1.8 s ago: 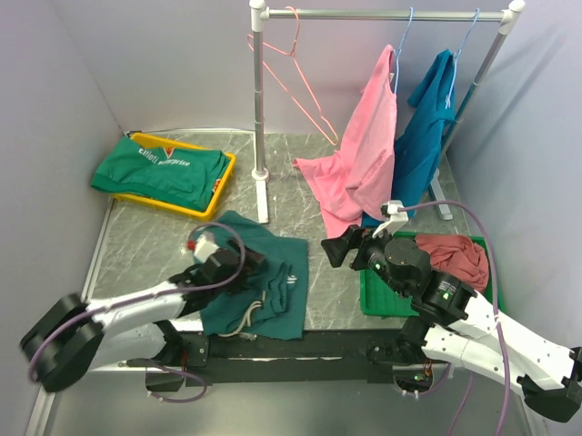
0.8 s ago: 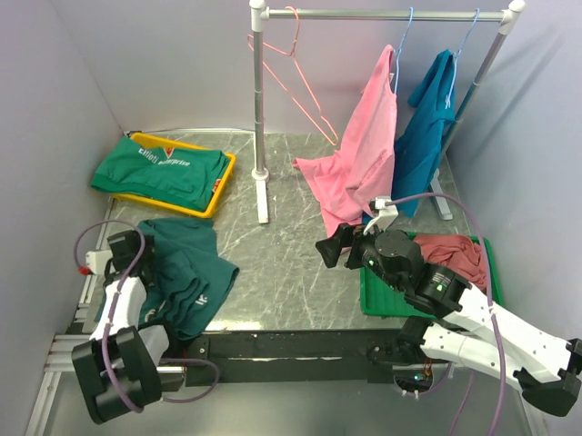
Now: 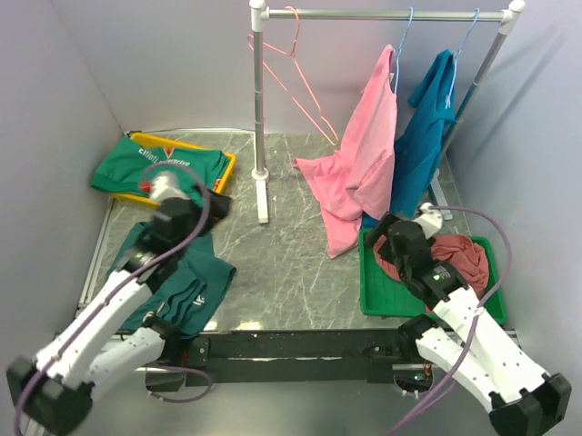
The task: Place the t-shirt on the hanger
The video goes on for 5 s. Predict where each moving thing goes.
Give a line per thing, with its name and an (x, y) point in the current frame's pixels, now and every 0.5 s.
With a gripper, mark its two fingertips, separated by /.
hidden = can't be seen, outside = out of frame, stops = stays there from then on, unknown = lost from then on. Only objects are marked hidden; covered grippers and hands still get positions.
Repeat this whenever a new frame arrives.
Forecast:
salmon red t-shirt: (436, 265) (435, 266) (433, 267) (433, 267) (433, 267) (433, 267) (433, 267) (429, 265) (424, 244) (415, 219) (392, 210)
robot's left gripper: (206, 216)/(229, 199) (250, 224)/(278, 217) (250, 222)/(278, 216) (251, 216)/(280, 211) (251, 214)/(280, 209) (252, 208)/(281, 204) (251, 213)/(281, 209) (251, 214)/(281, 210) (253, 203)/(283, 198) (250, 198)/(280, 193) (243, 188)/(273, 181)
robot's right gripper: (370, 234)/(397, 249) (420, 240)/(436, 268) (434, 255)/(438, 267) (445, 243)/(445, 243) (459, 201)/(459, 201) (430, 220)/(437, 233) (414, 238)/(428, 264) (427, 245)/(427, 245) (452, 184)/(452, 184) (458, 143)/(458, 143) (452, 112)/(452, 112)

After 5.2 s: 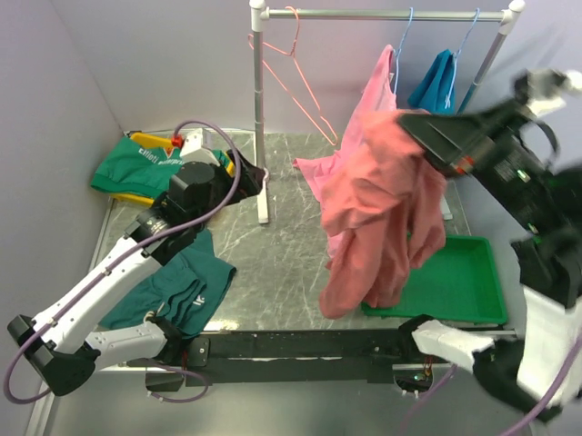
salmon red t-shirt: (382, 209) (319, 220) (306, 253) (300, 267) (300, 267) (301, 267) (301, 267) (302, 263) stops
robot's left gripper: (231, 180)/(261, 171) (204, 179)/(233, 166) (223, 219)/(250, 211) (266, 250)/(287, 251) (288, 256)/(301, 258) (292, 253)/(304, 254) (300, 249)/(308, 250) (286, 212)/(286, 212) (272, 246)/(285, 250) (288, 276)/(300, 281) (302, 271)/(305, 272)
robot's right gripper: (393, 110)/(393, 110) (303, 140)/(303, 140) (305, 268)/(310, 268) (328, 268)/(342, 269) (327, 249)/(345, 250) (319, 237)/(336, 239) (328, 237)/(328, 237) (316, 200)/(316, 200) (317, 189)/(317, 189) (319, 197)/(319, 197) (320, 198)/(320, 198)

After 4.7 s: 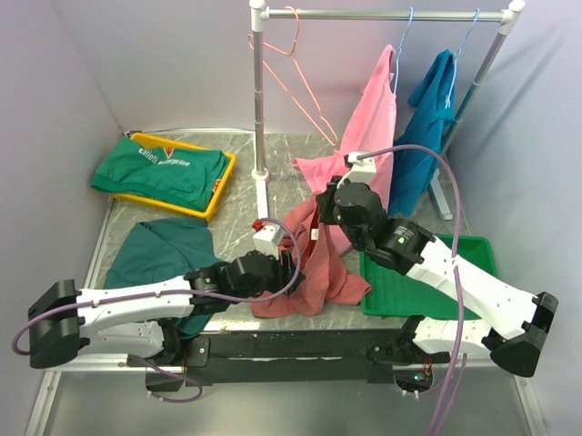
salmon red t-shirt: (305, 264) (303, 260) (290, 233) (276, 211) (272, 212) (280, 243) (281, 248) stops
pink wire hanger: (293, 77) (293, 77) (293, 77) (293, 77) (293, 77) (293, 77) (293, 77) (293, 77) (293, 78) (298, 74) (313, 67)
robot's left gripper: (290, 271)/(304, 275) (299, 272)/(299, 272) (215, 163)/(215, 163) (188, 60)/(188, 60) (235, 207)/(235, 207) (239, 256)/(252, 254) (236, 236)/(253, 234) (236, 229)/(254, 227) (233, 230)/(251, 228) (230, 231)/(247, 230) (229, 232)/(250, 230)
robot's right gripper: (319, 197)/(319, 197) (321, 198)/(321, 198) (333, 141)/(333, 141) (348, 78)/(348, 78) (319, 222)/(319, 222) (302, 248)/(322, 248) (303, 141)/(328, 137) (292, 99)/(319, 91) (296, 103)/(313, 96) (305, 101)/(305, 101) (319, 91)/(319, 91)

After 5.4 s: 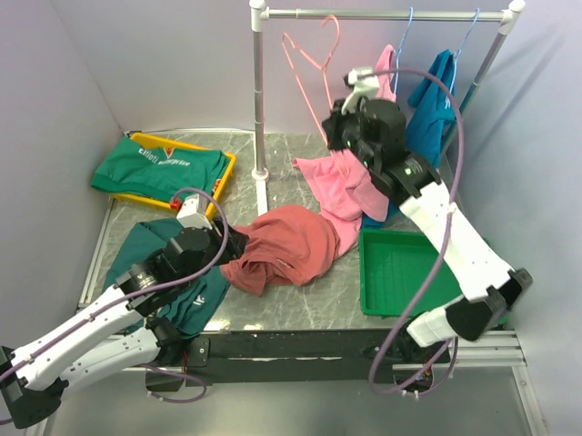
pink wire hanger: (316, 89) (309, 181) (312, 203) (313, 214) (314, 233) (311, 266) (305, 279) (313, 283) (318, 286) stops
robot's left gripper: (231, 240)/(247, 236) (232, 265)/(251, 260) (238, 270)/(250, 263) (231, 241)/(231, 241) (237, 257)/(242, 257) (228, 272)/(234, 267) (224, 276)/(231, 270) (228, 281)/(233, 278) (237, 279)/(245, 276) (241, 281)/(247, 279) (247, 282)/(250, 281)
robot's right gripper: (323, 123)/(323, 123) (318, 205)/(318, 205) (324, 226)/(324, 226) (324, 237)/(324, 237) (327, 255)/(327, 255) (329, 284)/(329, 284) (321, 305)/(321, 305) (332, 307)/(332, 307) (336, 310)/(336, 310) stops

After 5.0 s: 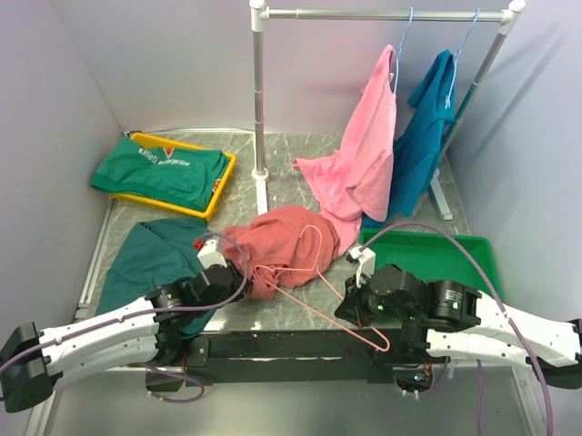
salmon red t-shirt: (279, 247) (278, 247) (275, 245) (270, 241) (270, 242) (264, 241) (256, 239) (256, 242) (256, 243) (260, 246) (261, 246)
pink wire hanger: (317, 289) (302, 279) (288, 258) (288, 242) (282, 250) (262, 241) (235, 230) (229, 233) (231, 233) (240, 231) (244, 229)
robot's left gripper: (247, 283)/(250, 282) (246, 252)/(246, 252) (238, 232)/(238, 232) (224, 198)/(224, 198) (230, 197)/(230, 197) (248, 215)/(248, 215) (226, 220)/(244, 229) (215, 208)/(237, 220) (240, 201)/(240, 201) (239, 188)/(239, 188) (239, 188)/(239, 188)
robot's right gripper: (335, 313)/(335, 313) (323, 297)/(323, 297) (295, 283)/(295, 283) (326, 241)/(326, 241) (296, 275)/(296, 275) (276, 261)/(276, 261) (251, 253)/(251, 253) (245, 254)/(245, 254) (245, 254)/(245, 254) (287, 240)/(302, 233) (249, 287)/(264, 281)

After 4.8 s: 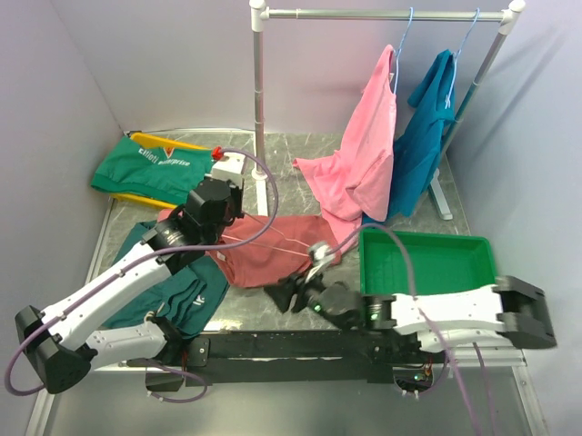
salmon red t-shirt: (261, 246) (261, 246) (261, 246) (261, 245) (260, 246) (259, 246) (257, 244) (257, 235) (253, 216) (262, 242) (264, 246)
pink wire hanger: (244, 229) (246, 229) (246, 227) (242, 225) (234, 225) (223, 223) (220, 220) (213, 196) (208, 162) (238, 197) (247, 201)
robot's left gripper: (237, 187)/(237, 188) (240, 188)/(240, 188) (240, 188)/(240, 188) (235, 188)/(235, 188) (222, 187)/(222, 187) (211, 188)/(211, 188) (205, 187)/(205, 187) (203, 160)/(203, 160) (197, 123)/(197, 123) (236, 160)/(237, 160) (250, 167)/(251, 167)
robot's right gripper: (265, 286)/(278, 279) (226, 272)/(244, 268) (232, 278)/(245, 276) (263, 273)/(263, 273) (287, 264)/(287, 264) (302, 253)/(302, 253) (309, 243)/(309, 243) (279, 195)/(279, 195) (270, 157)/(272, 157) (277, 204)/(291, 195) (309, 220)/(325, 203)

